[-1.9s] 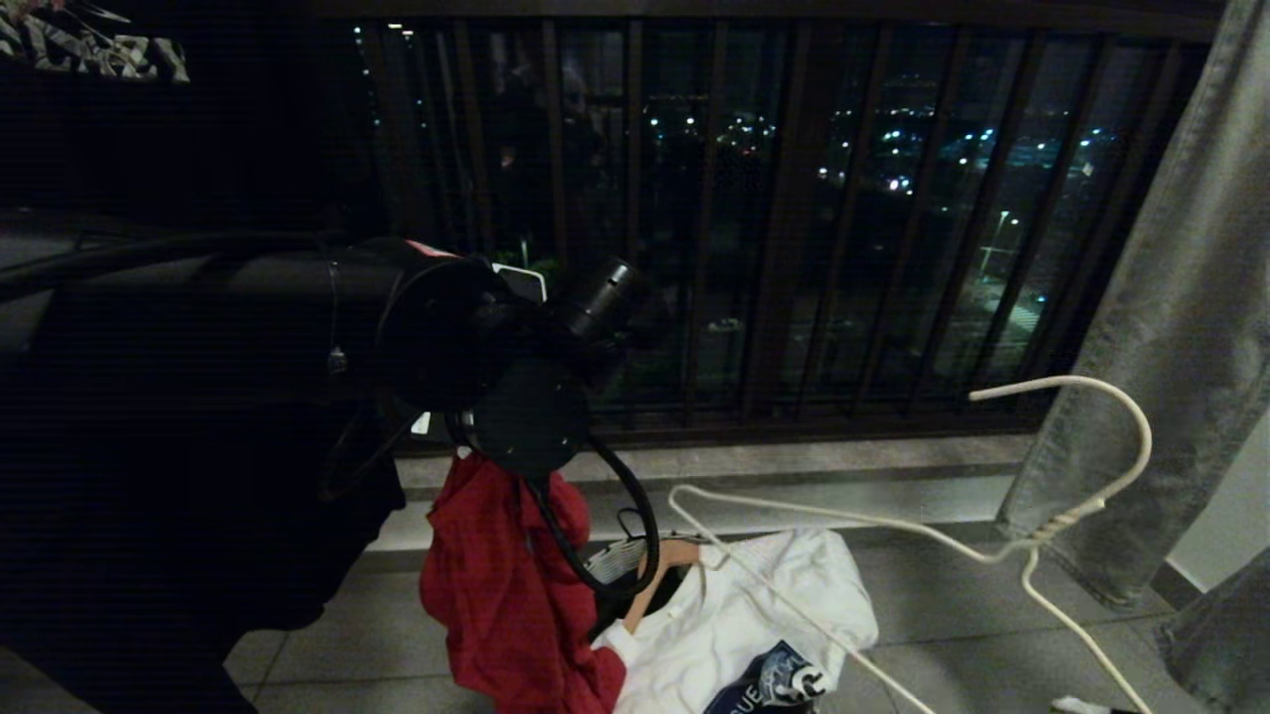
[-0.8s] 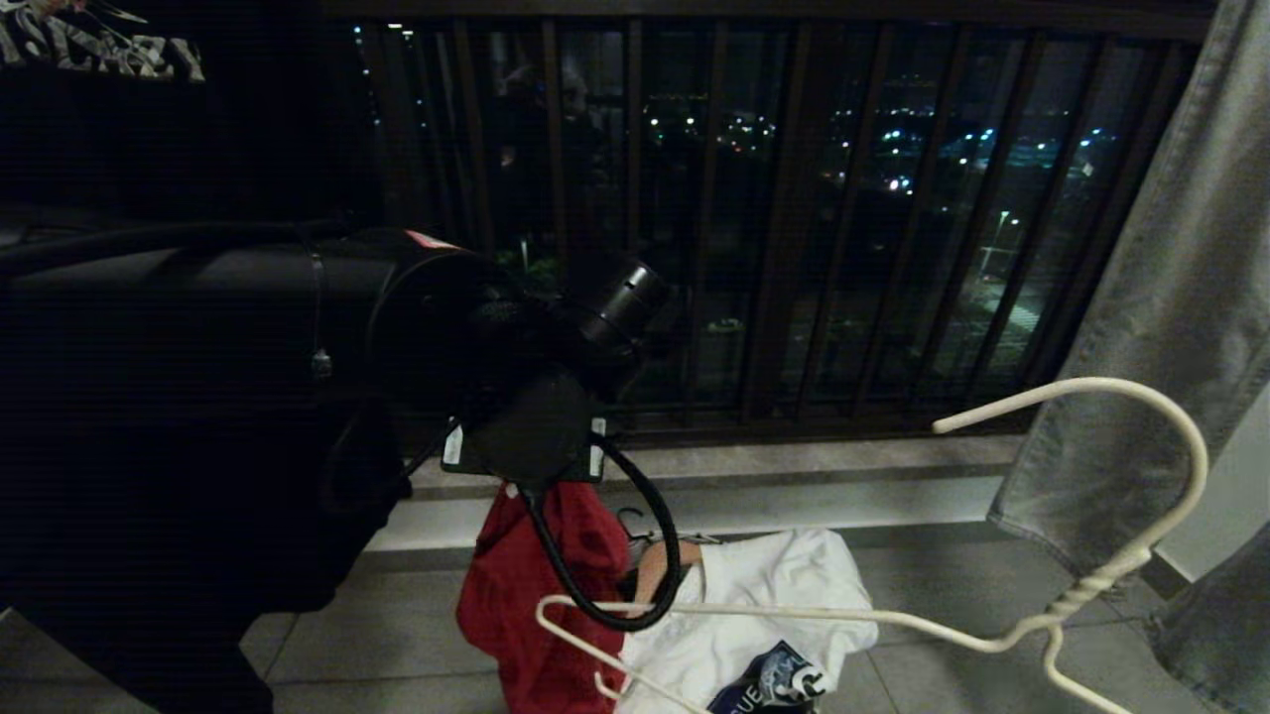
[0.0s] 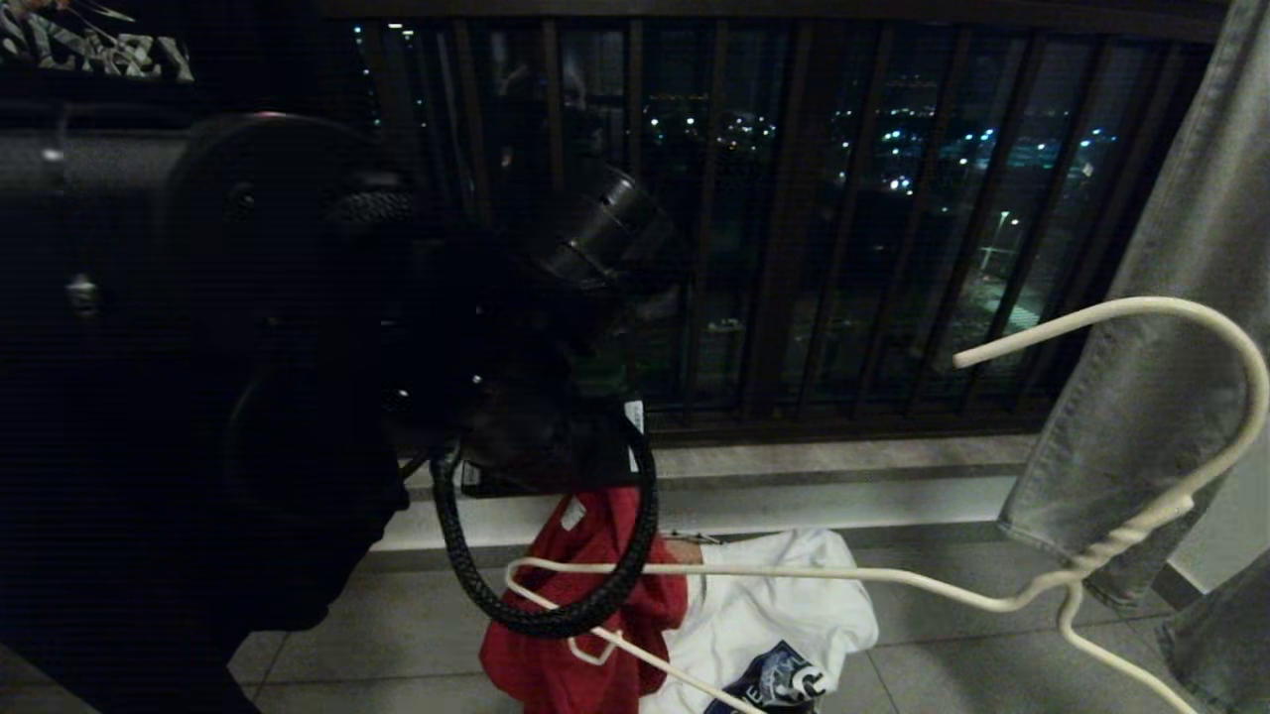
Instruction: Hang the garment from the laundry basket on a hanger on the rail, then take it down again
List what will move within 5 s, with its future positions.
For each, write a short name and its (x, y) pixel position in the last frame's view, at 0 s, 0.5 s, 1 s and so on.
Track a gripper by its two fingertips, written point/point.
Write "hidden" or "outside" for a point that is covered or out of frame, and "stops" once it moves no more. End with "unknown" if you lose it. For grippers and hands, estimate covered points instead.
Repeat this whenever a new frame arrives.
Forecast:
white wire hanger: (1012, 639) (1037, 589) (963, 509) (894, 486) (844, 489) (830, 481) (833, 466) (833, 479) (919, 568) (1068, 663) (1191, 601)
red shirt: (583, 611) (568, 622) (578, 613) (568, 601) (568, 596) (568, 595) (568, 591) (581, 598) (594, 605) (607, 615) (609, 637)
robot's left gripper: (613, 472)/(619, 472) (593, 492)/(600, 491) (598, 482)/(605, 481) (593, 466)/(600, 465) (588, 461)/(596, 460) (587, 461)/(594, 459) (589, 457)/(596, 455) (608, 474)/(615, 472) (625, 471)/(632, 469) (633, 465)/(640, 464) (623, 517)/(628, 517)
robot's right gripper: outside outside/(1123, 712) (1066, 651)/(1065, 636) (1000, 619)/(1000, 607) (949, 588)/(950, 578) (942, 568)/(944, 558) (955, 536)/(958, 527) (964, 542)/(967, 533) (1032, 634)/(1033, 623) outside outside

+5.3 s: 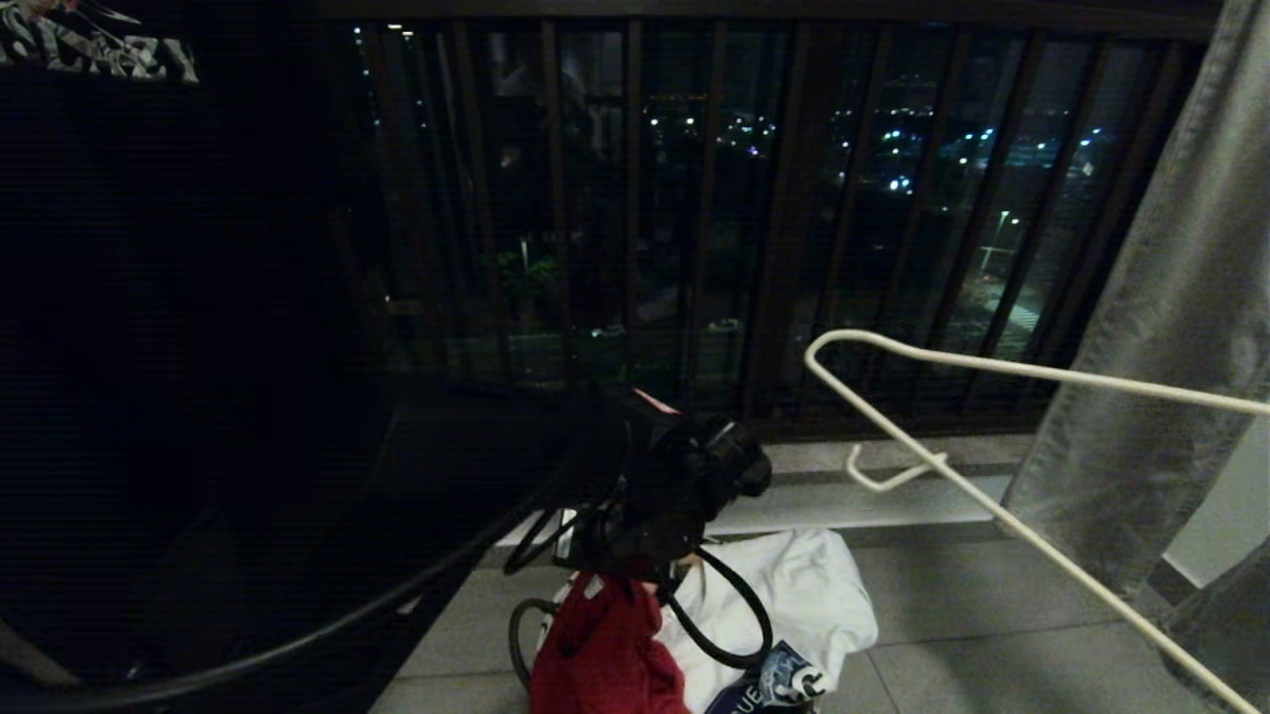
white wire hanger: (1240, 496) (1250, 426) (1246, 413) (1218, 411) (1170, 422) (1161, 433) (1161, 434) (1164, 430) stops
robot's left gripper: (619, 553)/(624, 554) (621, 580)/(644, 587) (618, 586)/(677, 610) (595, 574)/(673, 601) (612, 573)/(634, 581) (616, 576)/(636, 582) (590, 587)/(645, 604) (577, 597)/(644, 620) (554, 641)/(630, 673) (543, 676)/outside (560, 653)/(638, 693)

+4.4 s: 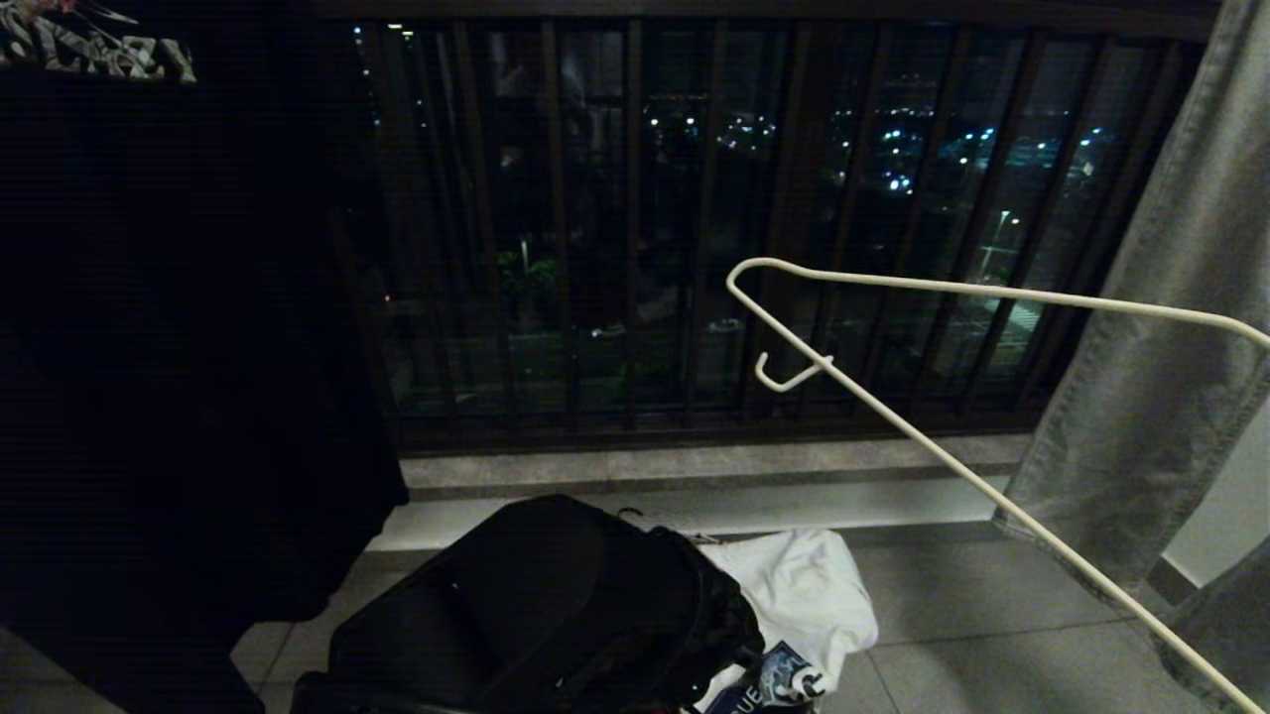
white wire hanger: (1171, 420) (1169, 421) (1166, 422) (1165, 422) (1165, 422) (1165, 388) (1107, 416) (982, 436) (954, 405) (949, 389) (938, 432)
red shirt: hidden hidden hidden (607, 682) (607, 680) (609, 674) (607, 666) (602, 657) (593, 649) (578, 641) (557, 632)
robot's left gripper: (546, 671)/(625, 710) (556, 657)/(634, 697) (572, 641)/(650, 681) (583, 616)/(659, 651) (591, 625)/(630, 643) (618, 643)/(621, 644) (593, 616)/(596, 616) (561, 584)/(564, 584) (546, 534)/(550, 534) (530, 544)/(534, 544) (508, 495)/(512, 495)
robot's right gripper: outside outside outside outside outside outside (1208, 540)/(1212, 533) (1061, 541)/(1066, 536) (1007, 528)/(1012, 525) (1040, 406)/(1046, 404) (1061, 459)/(1066, 455)

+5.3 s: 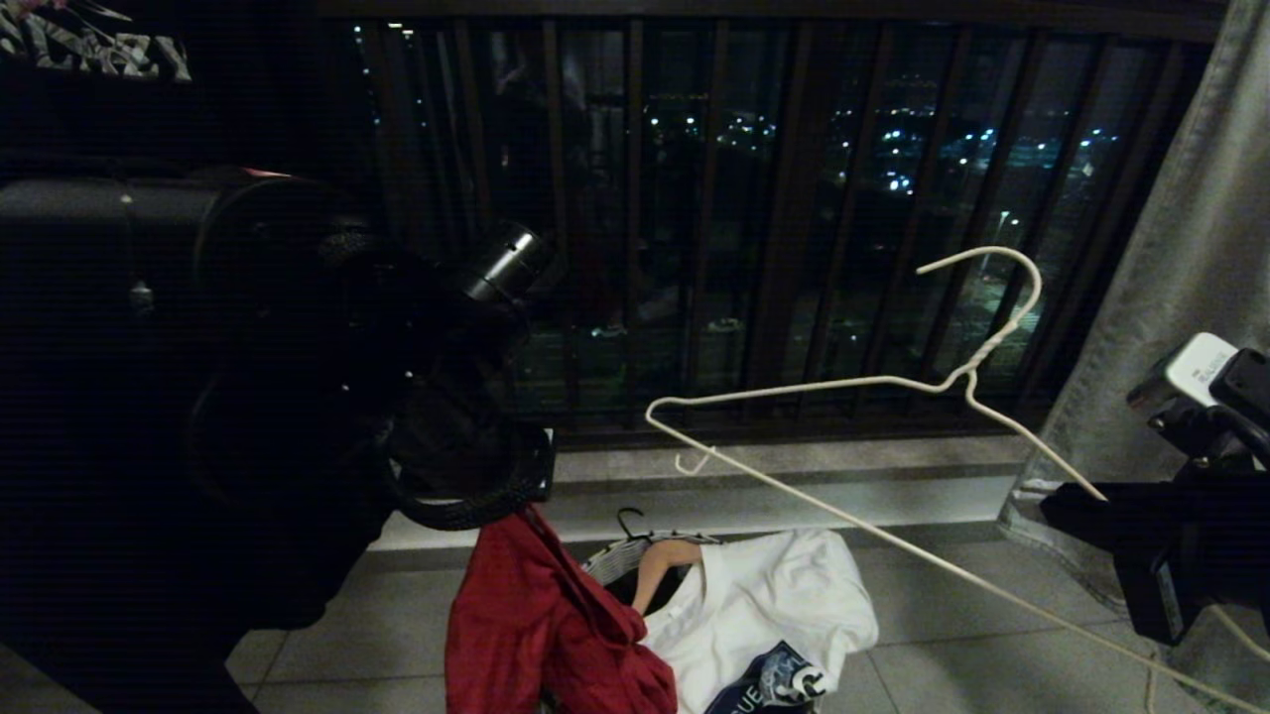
white wire hanger: (933, 454) (914, 488) (878, 518) (846, 520) (835, 527) (815, 509) (807, 499) (807, 503) (809, 505) (792, 526) (788, 528)
red shirt: (546, 627) (547, 620) (523, 619) (509, 630) (494, 627) (470, 618) (468, 620) (472, 621) (471, 618) (473, 618) (484, 636)
robot's left gripper: (524, 490)/(528, 490) (517, 486)/(521, 486) (489, 486)/(493, 487) (484, 523)/(487, 524) (475, 526)/(479, 528) (468, 496)/(471, 497) (469, 503)/(472, 504) (474, 502)/(477, 503) (465, 494)/(469, 495) (481, 495)/(485, 496) (505, 536)/(509, 537)
robot's right gripper: (1032, 501)/(1037, 496) (1035, 541)/(1038, 535) (1012, 583)/(1014, 576) (975, 598)/(977, 590) (961, 601)/(962, 594) (933, 577)/(935, 570) (920, 567)/(922, 560) (919, 570)/(921, 563) (925, 567)/(927, 560) (908, 594)/(910, 587) (906, 583)/(908, 576)

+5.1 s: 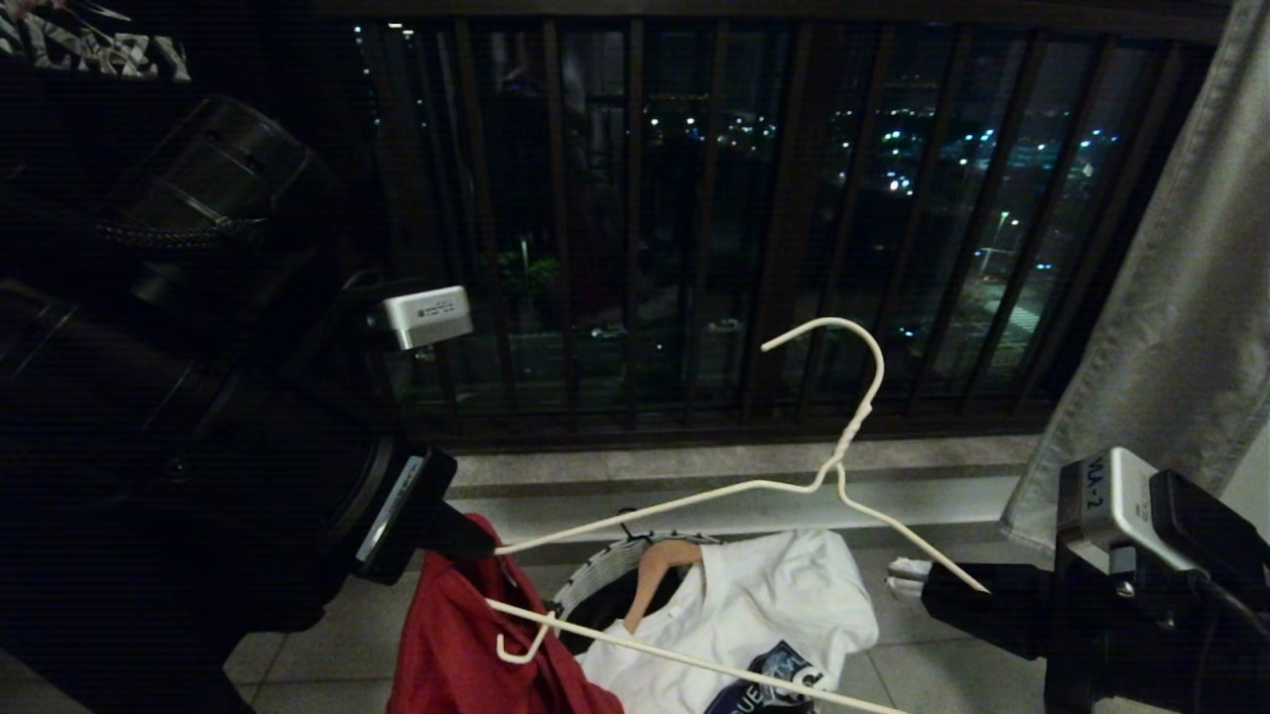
white wire hanger: (788, 528) (791, 520) (797, 514) (798, 504) (795, 477) (790, 471) (804, 454) (846, 398) (831, 414) (816, 447) (795, 475)
red shirt: (486, 639) (490, 650) (490, 653) (491, 656) (495, 659) (490, 652) (482, 640) (476, 633) (476, 610) (476, 588) (484, 590)
robot's left gripper: (509, 543)/(513, 544) (507, 573)/(511, 575) (495, 575)/(499, 578) (511, 595)/(515, 598) (513, 596)/(517, 599) (517, 585)/(522, 588) (485, 547)/(489, 549) (484, 538)/(488, 540) (484, 475)/(486, 476) (452, 430)/(453, 430) (465, 429)/(467, 429)
robot's right gripper: (907, 583)/(909, 575) (913, 564)/(916, 557) (922, 559)/(925, 552) (921, 551)/(923, 544) (904, 529)/(907, 522) (894, 534)/(896, 527) (896, 521)/(899, 515) (922, 442)/(925, 437) (915, 452)/(918, 446) (901, 494)/(903, 488) (881, 522)/(883, 515)

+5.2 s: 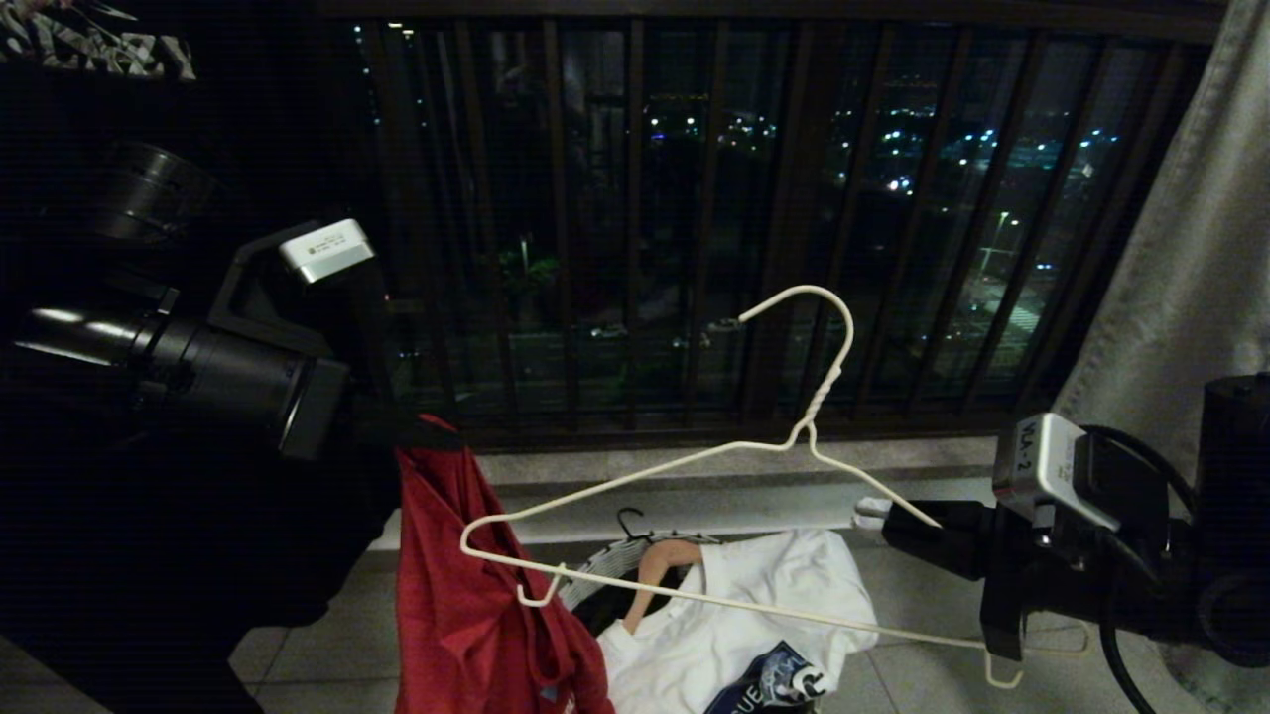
white wire hanger: (786, 482) (798, 463) (808, 451) (797, 462) (774, 485) (743, 478) (706, 461) (664, 496) (639, 532) (613, 565) (625, 553)
red shirt: (488, 593) (487, 597) (485, 599) (484, 598) (480, 599) (475, 603) (470, 605) (467, 603) (466, 598) (448, 593) (442, 619)
robot's left gripper: (475, 437)/(477, 437) (480, 458)/(482, 458) (480, 455)/(482, 455) (480, 452)/(481, 452) (483, 454)/(485, 454) (495, 464)/(497, 465) (500, 469)/(502, 469) (496, 459)/(498, 460) (486, 447)/(488, 447) (451, 427)/(453, 427) (426, 488)/(428, 489)
robot's right gripper: (875, 521)/(877, 514) (877, 505)/(879, 499) (896, 487)/(898, 481) (879, 505)/(881, 499) (863, 531)/(865, 524) (835, 527)/(836, 520) (798, 481)/(799, 474) (762, 501)/(763, 494) (749, 543)/(749, 535) (729, 588)/(729, 578) (742, 565)/(742, 556)

